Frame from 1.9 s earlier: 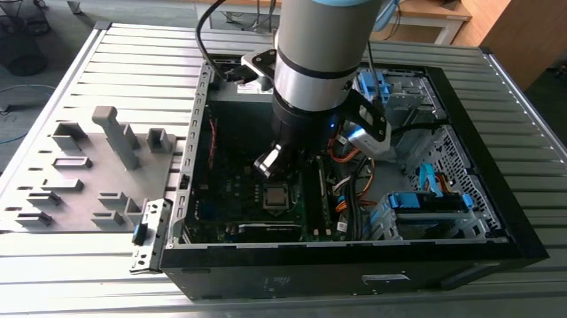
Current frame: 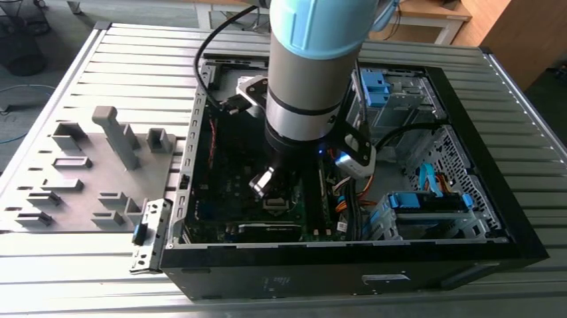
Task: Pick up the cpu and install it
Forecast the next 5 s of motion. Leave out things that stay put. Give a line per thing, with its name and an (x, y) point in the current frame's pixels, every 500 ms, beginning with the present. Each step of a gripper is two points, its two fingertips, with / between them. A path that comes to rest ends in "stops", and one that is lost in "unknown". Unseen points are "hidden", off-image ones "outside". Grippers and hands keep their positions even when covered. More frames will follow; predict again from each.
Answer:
gripper: (288, 196)/(288, 196) (288, 199)/(288, 199) (288, 200)/(288, 200) (286, 201)/(286, 202) (280, 203)/(280, 204) (275, 207)/(275, 207) (272, 210)/(271, 210) (268, 212)/(268, 212) stops

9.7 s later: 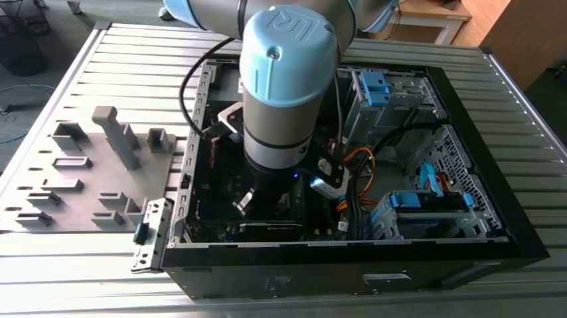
gripper: (273, 210)/(273, 210) (277, 209)/(277, 210) (279, 208)/(279, 208) (280, 204)/(280, 204) (280, 203)/(280, 203) (281, 203)/(281, 203) (284, 203)/(284, 203) (285, 199)/(285, 199) (285, 194)/(285, 194) (286, 190)/(285, 190) (286, 184)/(286, 184)

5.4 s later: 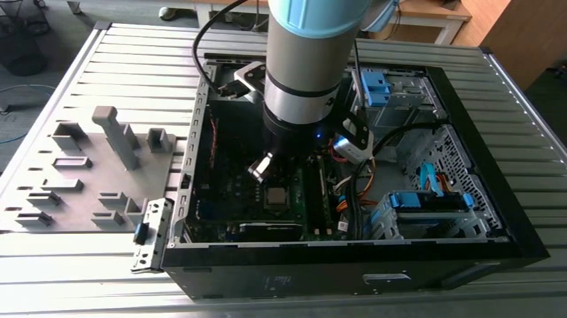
gripper: (286, 183)/(286, 184) (287, 182)/(286, 182) (287, 181)/(287, 181) (287, 180)/(287, 180) (287, 180)/(287, 180) (287, 179)/(287, 180) (287, 176)/(287, 176) (288, 175)/(287, 175) (288, 172)/(287, 172) (288, 170)/(288, 170) (290, 167)/(289, 168)

